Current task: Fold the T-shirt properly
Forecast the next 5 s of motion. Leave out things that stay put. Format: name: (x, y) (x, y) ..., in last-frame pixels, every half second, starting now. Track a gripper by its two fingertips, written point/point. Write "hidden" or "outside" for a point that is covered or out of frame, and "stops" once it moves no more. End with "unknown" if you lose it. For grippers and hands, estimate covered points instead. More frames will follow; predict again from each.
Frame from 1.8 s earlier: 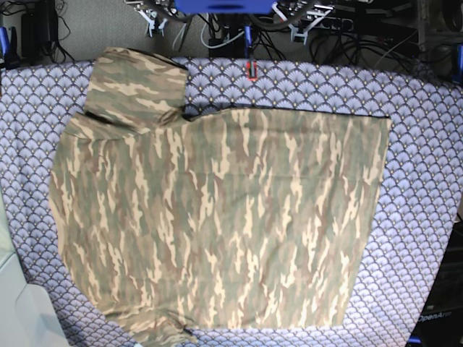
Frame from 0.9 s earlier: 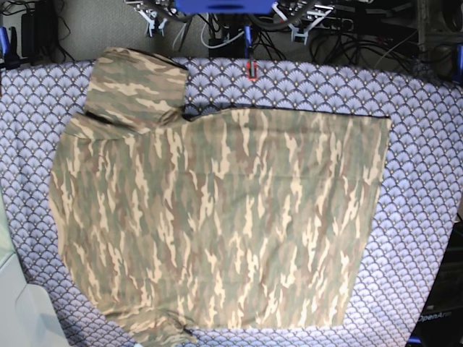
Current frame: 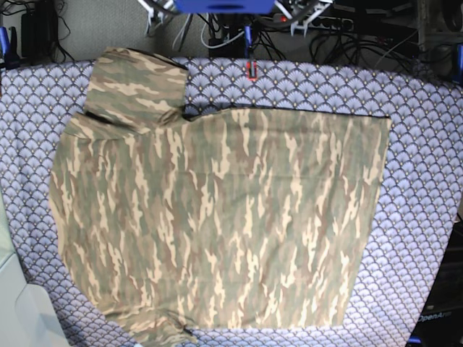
robot's left gripper: outside outside outside outside outside (370, 67)/(368, 67) (391, 106)/(389, 106) (401, 119)/(389, 117) (404, 118)/(386, 115) stops
robot's right gripper: outside outside outside outside outside (80, 54)/(79, 54) (103, 94)/(93, 95) (107, 106)/(94, 107) (99, 93)/(86, 92) (111, 90)/(99, 90) (120, 83)/(117, 84)

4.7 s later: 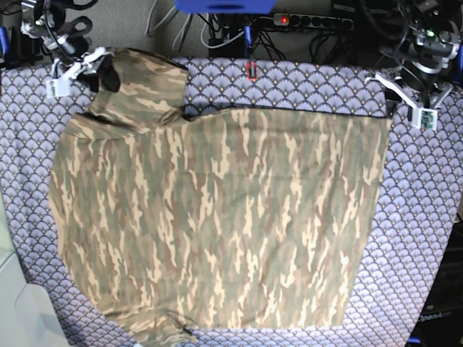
camouflage T-shirt: (210, 210) (210, 210) (211, 210) (211, 210) (211, 210) (211, 210) (211, 210) (211, 210) (211, 210) (211, 209) (216, 194)
robot's left gripper: (405, 118)/(387, 115) (419, 117)/(400, 115) (415, 130)/(398, 131) (403, 130)/(380, 133) (391, 130)/(370, 135) (375, 122)/(361, 124) (374, 122)/(364, 124) (381, 123)/(367, 126) (381, 123)/(369, 126) (377, 122)/(376, 122) (386, 105)/(385, 105)
robot's right gripper: (120, 87)/(108, 88) (119, 83)/(118, 83) (120, 86)/(119, 86) (118, 85)/(117, 85) (118, 85)/(117, 85) (118, 84)/(117, 85) (118, 84)/(117, 84) (116, 84)/(115, 84) (115, 84)/(114, 84) (116, 81)/(115, 81) (117, 67)/(116, 67)

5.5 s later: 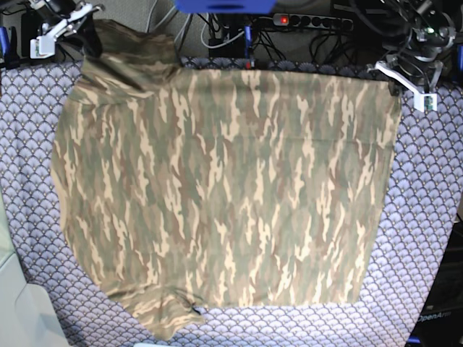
camouflage T-shirt: (218, 184) (217, 189) (216, 205) (216, 218) (216, 221) (216, 225) stops
robot's left gripper: (393, 93)/(392, 93) (393, 110)/(391, 111) (407, 143)/(405, 143) (388, 154)/(387, 154) (395, 183)/(394, 182) (390, 191)/(389, 191) (394, 209)/(393, 209) (388, 210)/(387, 210) (389, 210)/(388, 209) (393, 207)/(386, 205) (408, 209)/(387, 204)
robot's right gripper: (99, 57)/(98, 57) (101, 93)/(100, 93) (99, 149)/(98, 149) (87, 172)/(86, 172) (88, 185)/(88, 186) (87, 203)/(86, 203) (91, 210)/(89, 210) (94, 212)/(92, 213) (98, 208)/(97, 209) (102, 213)/(101, 213) (115, 207)/(106, 213)

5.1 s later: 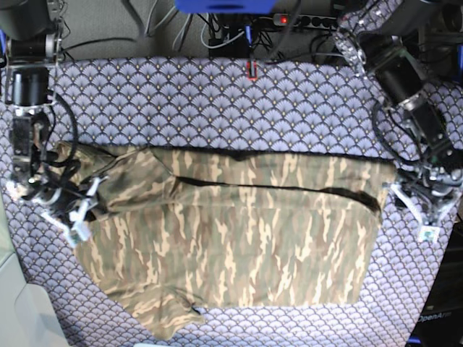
robot's left gripper: (417, 209)/(397, 206) (402, 180)/(382, 176) (393, 159)/(392, 159) (396, 149)/(396, 149) (404, 150)/(404, 150) (404, 145)/(404, 144) (410, 139)/(410, 139) (408, 139)/(407, 139) (415, 135)/(415, 135) stops
robot's right gripper: (108, 210)/(98, 216) (80, 204)/(68, 209) (145, 184)/(144, 184) (176, 181)/(175, 182) (205, 170)/(205, 170) (198, 193)/(197, 194) (197, 233)/(196, 233) (210, 180)/(210, 181) (218, 184)/(217, 185) (177, 227)/(176, 228) (187, 209)/(186, 210)

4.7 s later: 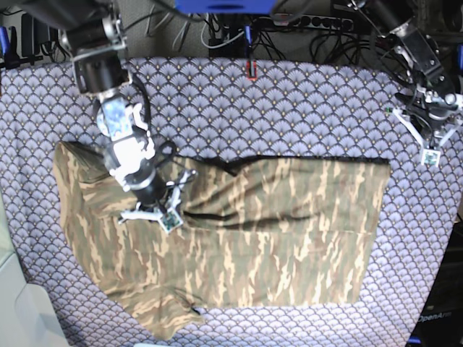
robot's right gripper: (178, 225)/(177, 226) (186, 190)/(185, 191) (178, 178)/(158, 191) (177, 169)/(158, 182) (159, 177)/(140, 190) (148, 184)/(146, 185) (153, 213)/(152, 215) (138, 233)/(137, 235) (130, 258)/(128, 260) (139, 241)/(137, 243) (147, 233)/(134, 250)

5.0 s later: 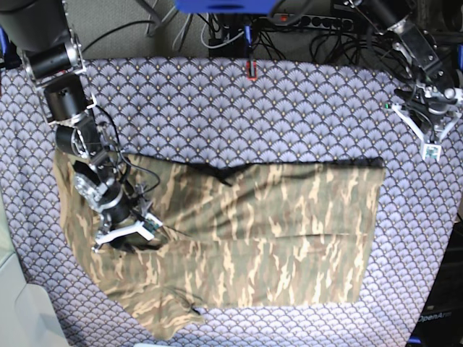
robot's left gripper: (414, 129)/(414, 129) (415, 133)/(415, 133) (430, 143)/(430, 143) (427, 159)/(396, 160) (395, 179)/(366, 185) (384, 173)/(357, 181) (369, 175)/(367, 176) (384, 174)/(383, 174) (387, 174)/(385, 174) stops
robot's right gripper: (147, 233)/(134, 250) (97, 252)/(77, 266) (53, 207)/(51, 208) (69, 170)/(46, 171) (57, 161)/(34, 161) (57, 155)/(34, 155) (43, 146)/(20, 144) (60, 141)/(37, 141) (81, 132)/(58, 135) (89, 139)/(66, 142) (80, 154)/(58, 157)

